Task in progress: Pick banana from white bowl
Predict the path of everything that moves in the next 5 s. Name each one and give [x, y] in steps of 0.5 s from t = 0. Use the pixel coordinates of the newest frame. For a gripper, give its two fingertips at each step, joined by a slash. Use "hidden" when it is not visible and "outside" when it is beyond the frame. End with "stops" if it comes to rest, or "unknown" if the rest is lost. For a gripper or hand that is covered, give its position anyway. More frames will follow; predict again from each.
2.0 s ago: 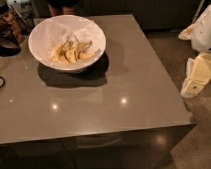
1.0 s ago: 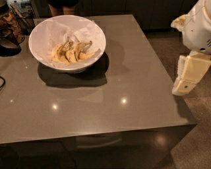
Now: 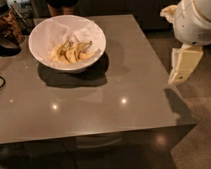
robot gripper: [161, 14]/[171, 84] [162, 12]/[172, 73] [160, 13]/[174, 71] [147, 5]/[165, 61] [131, 0]/[154, 49] [127, 0]/[153, 47] [115, 0]/[144, 41] [99, 0]/[134, 38] [89, 0]/[128, 35] [79, 0]/[122, 34] [71, 0]/[117, 35]

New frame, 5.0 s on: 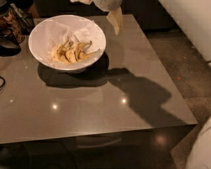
robot gripper: [71, 0]/[117, 35] [66, 4]/[113, 35] [63, 6]/[110, 35] [57, 7]/[104, 34] [50, 8]/[97, 34] [50, 11]/[95, 36] [52, 12]/[97, 38] [52, 16]/[95, 40] [56, 23]/[91, 44] [59, 28]/[86, 43] [61, 33]/[82, 43]

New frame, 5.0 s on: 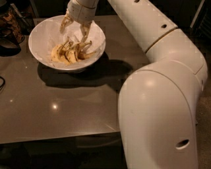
robot gripper: [61, 33]/[82, 43] [62, 37]/[81, 47] [64, 40]/[80, 49] [65, 43]/[82, 52] [65, 46]/[83, 53] [65, 47]/[83, 54] [65, 48]/[83, 54] [67, 49]/[82, 54] [70, 50]/[81, 54] [70, 48]/[81, 51] [70, 46]/[81, 49]

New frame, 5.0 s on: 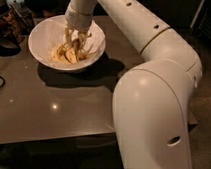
spotted yellow banana: [78, 46] [77, 46] [77, 46] [77, 45] [76, 42] [76, 41] [75, 45] [75, 46] [72, 50] [71, 52] [70, 55]
robot gripper: [70, 46]/[81, 49] [69, 46]/[81, 48] [69, 45]/[81, 48] [70, 42]/[82, 46] [70, 35]/[82, 40] [70, 34]/[83, 39] [68, 36]/[82, 42] [67, 37]/[81, 43] [65, 40]/[79, 46] [64, 43]/[78, 48] [63, 45]/[78, 50]

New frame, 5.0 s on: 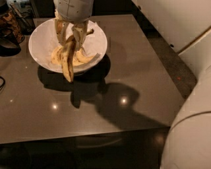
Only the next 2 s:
spotted yellow banana: [70, 55] [70, 59] [69, 63] [69, 70] [69, 78]
robot gripper: [63, 45]/[78, 50] [63, 49]/[77, 54] [63, 53]/[77, 58] [63, 59]/[77, 65] [63, 64]/[78, 72]

